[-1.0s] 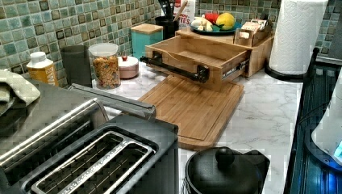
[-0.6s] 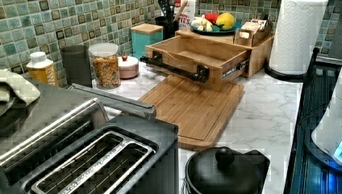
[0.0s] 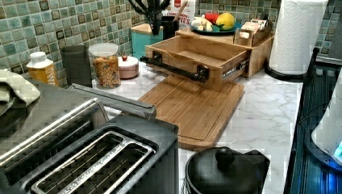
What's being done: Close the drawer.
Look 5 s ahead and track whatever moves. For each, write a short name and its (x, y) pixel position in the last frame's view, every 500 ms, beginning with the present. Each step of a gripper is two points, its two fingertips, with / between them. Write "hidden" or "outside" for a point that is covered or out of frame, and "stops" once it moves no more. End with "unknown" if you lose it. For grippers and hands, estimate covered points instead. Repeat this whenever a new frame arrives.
wooden drawer with black handle: (197, 60) (197, 60) (197, 60) (198, 60) (198, 60) (201, 58) (205, 57) (209, 55) (216, 51) (221, 49) (221, 49)
black robot gripper: (154, 35)/(157, 35) (166, 64)/(170, 64) (173, 81)/(177, 81) (170, 72)/(173, 72) (161, 64)/(165, 64) (172, 62)/(176, 61) (184, 59)/(188, 59) (195, 57)/(199, 57) (206, 52)/(210, 52) (214, 48)/(217, 48) (214, 48)/(217, 47)

